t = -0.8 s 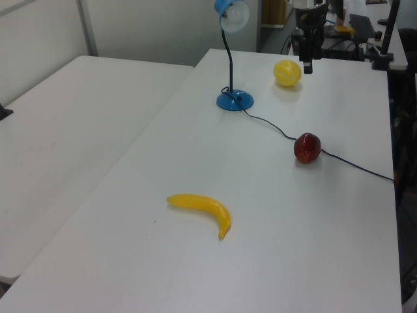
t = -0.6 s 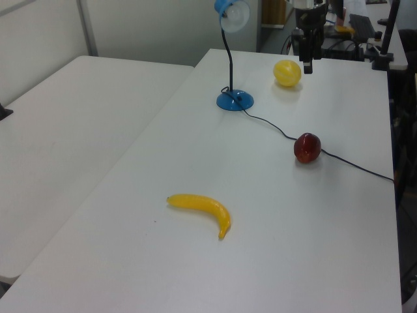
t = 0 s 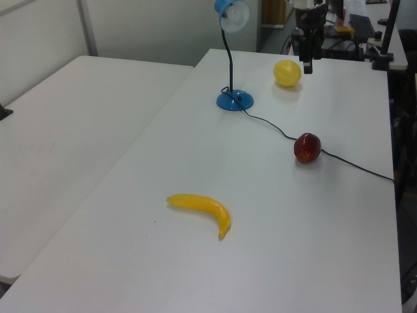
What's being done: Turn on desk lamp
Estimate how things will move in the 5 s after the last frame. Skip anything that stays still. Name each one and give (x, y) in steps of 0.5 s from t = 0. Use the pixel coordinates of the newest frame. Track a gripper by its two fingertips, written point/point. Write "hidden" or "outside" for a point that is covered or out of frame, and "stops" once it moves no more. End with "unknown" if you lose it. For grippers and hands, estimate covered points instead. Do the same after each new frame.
gripper: (317, 59)/(309, 73) (316, 65)/(309, 76) (307, 72)/(307, 72) (274, 79)/(274, 79) (254, 83)/(254, 83) (251, 75)/(250, 75) (244, 81)/(244, 81) (243, 89)/(243, 89) (239, 96)/(239, 96) stops

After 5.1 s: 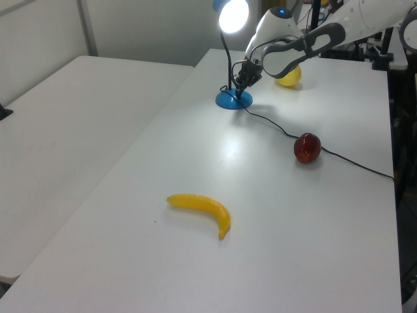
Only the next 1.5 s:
gripper: (238, 94)/(238, 94) (241, 86)/(241, 86) (266, 75)/(265, 75) (295, 60)/(286, 68)

